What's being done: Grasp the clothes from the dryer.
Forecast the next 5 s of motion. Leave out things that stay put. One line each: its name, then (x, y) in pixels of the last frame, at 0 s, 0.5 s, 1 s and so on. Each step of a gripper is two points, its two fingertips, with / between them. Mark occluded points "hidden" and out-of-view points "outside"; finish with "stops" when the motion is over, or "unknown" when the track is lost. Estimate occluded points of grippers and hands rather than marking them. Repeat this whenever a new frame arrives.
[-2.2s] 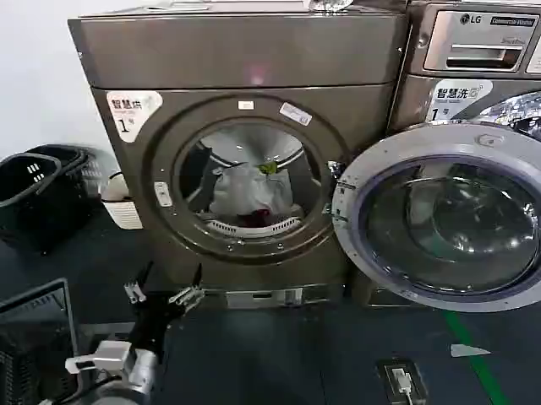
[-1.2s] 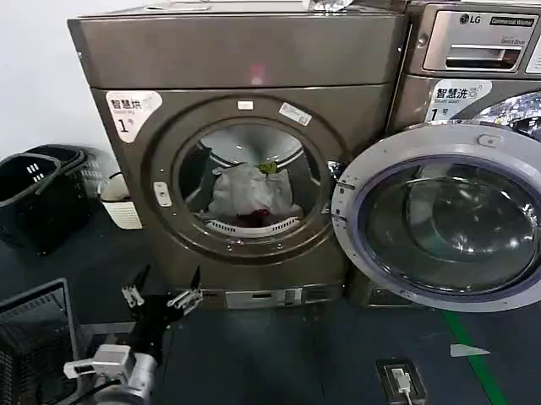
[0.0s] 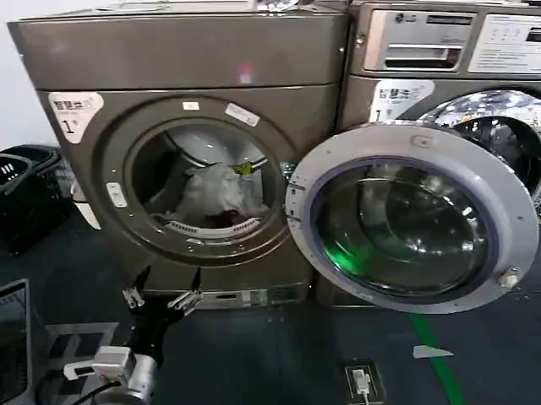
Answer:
white garment with red and green patches: (219, 196) (221, 196) (221, 203) (220, 210) (217, 217) (214, 226) (212, 236) (213, 245) (211, 251) stops
robot gripper: (150, 266)/(200, 267) (150, 265)/(199, 266) (149, 265)/(199, 266) (149, 265)/(199, 266) (150, 264)/(199, 265) (150, 265)/(200, 266) (151, 266)/(200, 267) (152, 265)/(201, 266) (156, 263)/(205, 265) (171, 245)/(216, 246) (187, 223)/(229, 226)

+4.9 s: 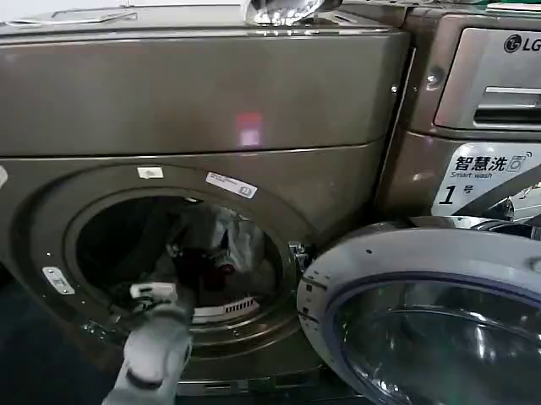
robot gripper: (183, 228)/(227, 230) (201, 204)/(238, 211) (206, 202)/(238, 214) (208, 217)/(234, 220) (210, 241)/(232, 227) (211, 266)/(231, 241) (204, 276)/(222, 255) (202, 280)/(218, 261) (201, 279)/(212, 265) (205, 270)/(210, 266) (206, 268)/(209, 265)

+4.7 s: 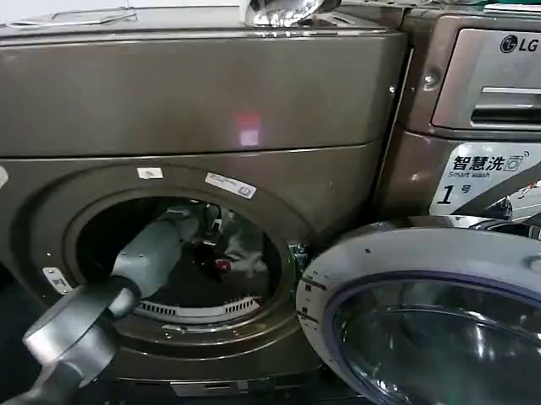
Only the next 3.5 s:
white garment with red and green patches: (215, 254) (216, 254) (224, 256) (232, 255) (231, 241) (230, 229) stops
robot gripper: (205, 268)/(209, 266) (206, 267)/(209, 264) (218, 255)/(222, 252) (231, 239)/(234, 237) (226, 223)/(229, 222) (222, 210)/(226, 210) (221, 207)/(225, 207) (220, 204)/(224, 204)

